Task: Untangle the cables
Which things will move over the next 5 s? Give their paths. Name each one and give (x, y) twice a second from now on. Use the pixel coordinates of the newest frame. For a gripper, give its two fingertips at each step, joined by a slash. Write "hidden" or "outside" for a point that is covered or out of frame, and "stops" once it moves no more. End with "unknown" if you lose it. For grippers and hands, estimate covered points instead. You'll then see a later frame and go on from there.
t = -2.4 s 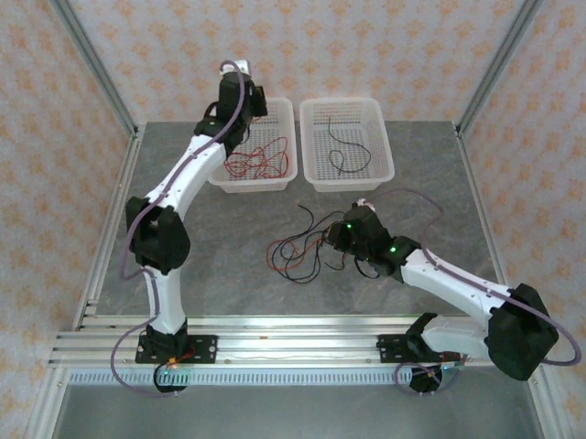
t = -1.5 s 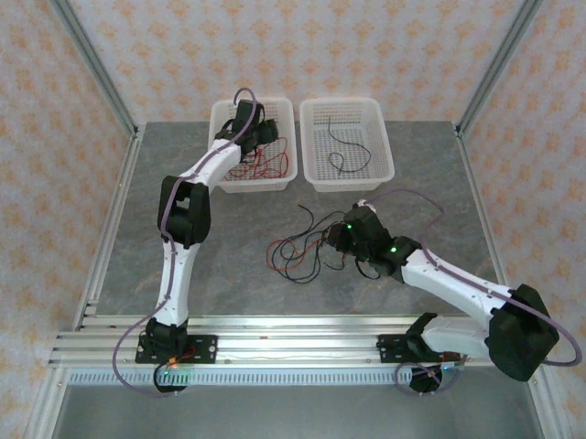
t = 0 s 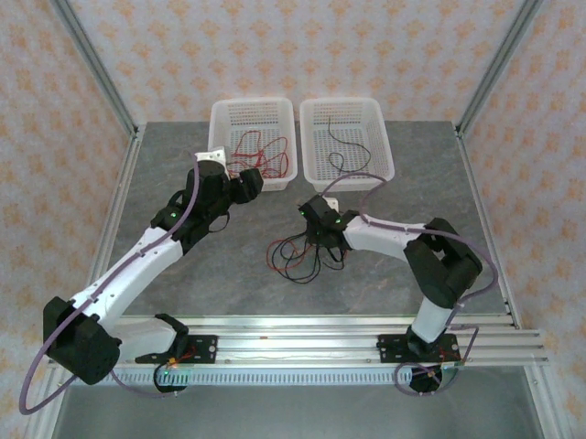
black cable: (311, 237) (311, 237) (311, 239) (309, 231) (316, 224) (320, 195) (317, 170) (323, 142) (329, 119) (329, 116) (330, 107)
black cable: (300, 245) (301, 245) (302, 246) (304, 241) (309, 238) (316, 231) (315, 228) (314, 228) (313, 229) (310, 230) (307, 233)
robot's left gripper: (234, 178)/(256, 173) (232, 179)/(254, 173) (232, 180)/(254, 175) (232, 192)/(253, 186) (244, 196)/(264, 192) (252, 202)/(272, 200) (253, 204)/(274, 203) (270, 210)/(290, 212) (290, 224)/(310, 232) (298, 225)/(315, 231) (306, 228)/(306, 228)
robot's right gripper: (316, 233)/(324, 234) (301, 240)/(310, 240) (309, 240)/(309, 240) (305, 208)/(305, 208) (309, 192)/(309, 192) (312, 152)/(312, 152) (318, 112)/(318, 112) (345, 63)/(345, 63) (347, 45)/(347, 45) (345, 45)/(345, 45) (350, 44)/(350, 44)

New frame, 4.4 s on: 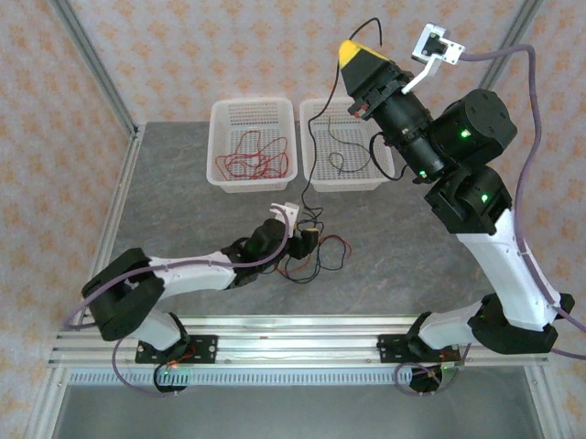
black cable: (328, 119) (331, 103) (326, 121) (337, 91) (339, 131) (337, 154) (337, 164) stops
robot's left gripper: (297, 223)/(315, 230) (307, 229)/(307, 229) (290, 217)/(297, 218) (257, 222)/(272, 223) (247, 223)/(263, 224) (246, 224)/(263, 225) (250, 219)/(267, 220) (255, 222)/(271, 223) (276, 222)/(292, 221) (298, 247)/(311, 243) (301, 247)/(311, 240)
robot's right gripper: (345, 45)/(345, 45) (348, 44)/(348, 44) (361, 34)/(361, 34) (348, 24)/(348, 24) (351, 71)/(351, 71) (341, 126)/(341, 126) (343, 150)/(345, 150) (339, 135)/(351, 136) (345, 99)/(363, 101) (357, 143)/(378, 143) (363, 167)/(384, 168)

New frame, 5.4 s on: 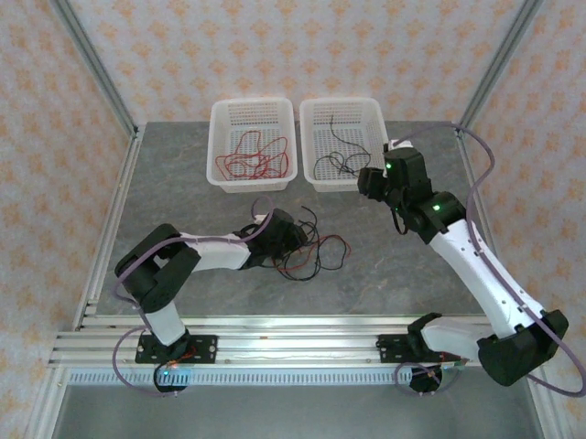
black cable: (307, 233) (304, 232) (310, 227) (315, 221) (314, 220) (311, 217) (311, 210) (318, 199) (324, 183) (331, 168) (334, 163)
robot's left gripper: (293, 244)/(303, 236) (303, 231)/(303, 231) (314, 210)/(314, 210) (316, 215)/(316, 215) (316, 214)/(316, 214) (303, 199)/(303, 199) (300, 200)/(300, 200) (319, 170)/(319, 170) (331, 131)/(331, 131) (327, 149)/(335, 149) (322, 149)/(336, 150)
robot's right gripper: (366, 174)/(387, 176) (366, 182)/(386, 185) (346, 203)/(362, 207) (334, 213)/(345, 219) (323, 223)/(331, 227) (345, 231)/(345, 231) (345, 228)/(346, 229) (359, 220)/(364, 223) (362, 229)/(369, 232) (367, 232)/(374, 235) (367, 232)/(374, 236)

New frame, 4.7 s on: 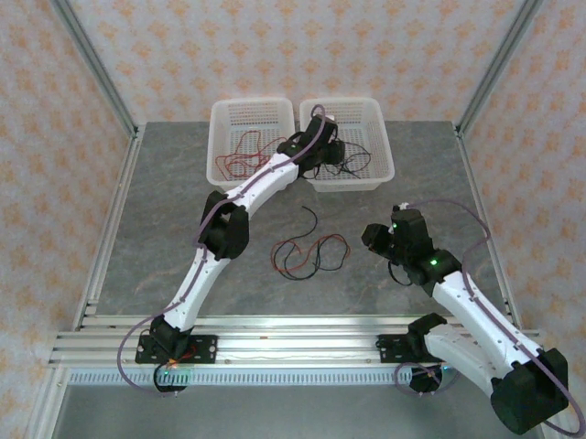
black cable: (314, 257) (314, 257) (314, 257) (314, 257) (314, 257) (317, 241) (320, 225) (323, 212) (328, 205) (333, 198) (347, 169)
red cable: (309, 252) (309, 252) (309, 252) (309, 252) (309, 252) (308, 248) (306, 243) stops
robot's left gripper: (324, 148)/(338, 149) (318, 147)/(332, 149) (324, 125)/(341, 128) (286, 162)/(303, 164) (272, 169)/(290, 169) (271, 171)/(289, 171) (270, 189)/(287, 189) (277, 204)/(292, 205) (288, 223)/(303, 226) (302, 238)/(316, 243) (314, 233)/(314, 233)
robot's right gripper: (367, 232)/(374, 235) (366, 232)/(373, 236) (355, 242)/(364, 246) (346, 243)/(356, 244) (340, 241)/(348, 240) (344, 239)/(345, 239) (341, 212)/(341, 212) (341, 198)/(341, 198) (350, 189)/(350, 189) (350, 189)/(350, 189) (355, 179)/(355, 179)

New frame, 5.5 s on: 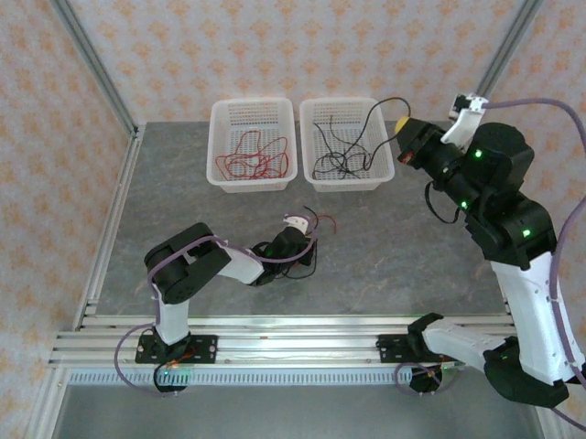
black cable: (362, 139) (360, 139) (352, 149) (346, 158) (346, 164) stops
robot's left gripper: (311, 239)/(311, 239) (307, 229)/(321, 233) (296, 207)/(313, 211) (279, 212)/(297, 216) (266, 213)/(284, 216) (255, 220)/(274, 222) (254, 225)/(273, 226) (255, 236)/(270, 236) (258, 254)/(268, 254) (267, 248)/(275, 249) (274, 246)/(274, 246)
robot's right gripper: (401, 121)/(401, 121) (390, 116)/(390, 116) (379, 118)/(379, 118) (363, 132)/(363, 132) (361, 150)/(361, 150) (358, 155)/(367, 155) (362, 148)/(374, 148) (365, 142)/(380, 144) (369, 187)/(383, 189) (372, 212)/(386, 214) (373, 212)/(387, 215)

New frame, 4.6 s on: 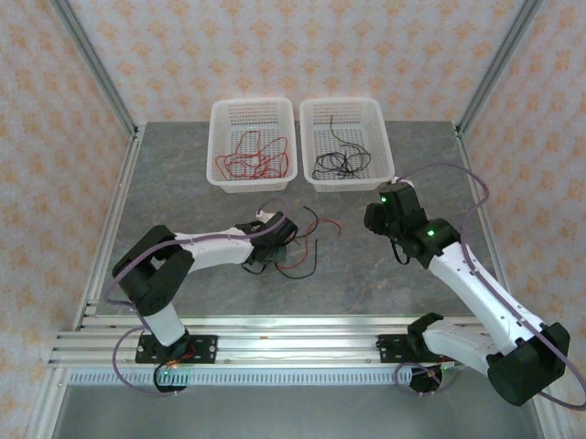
red cable: (305, 242) (306, 240) (309, 232) (309, 217) (298, 196) (282, 175) (266, 155) (258, 153) (256, 163) stops
robot's left gripper: (267, 249)/(275, 249) (274, 246)/(274, 246) (283, 222)/(283, 222) (292, 208)/(292, 208) (290, 175)/(290, 175) (257, 119)/(257, 119) (246, 101)/(246, 101) (235, 136)/(235, 136) (234, 153)/(243, 151) (232, 155)/(246, 152) (216, 156)/(236, 149)
robot's right gripper: (372, 212)/(386, 215) (373, 214)/(387, 217) (364, 222)/(377, 225) (354, 220)/(366, 224) (353, 222)/(364, 227) (354, 224)/(366, 228) (354, 225)/(366, 229) (356, 232)/(368, 237) (355, 235)/(367, 239) (350, 241)/(362, 244) (321, 251)/(334, 253)

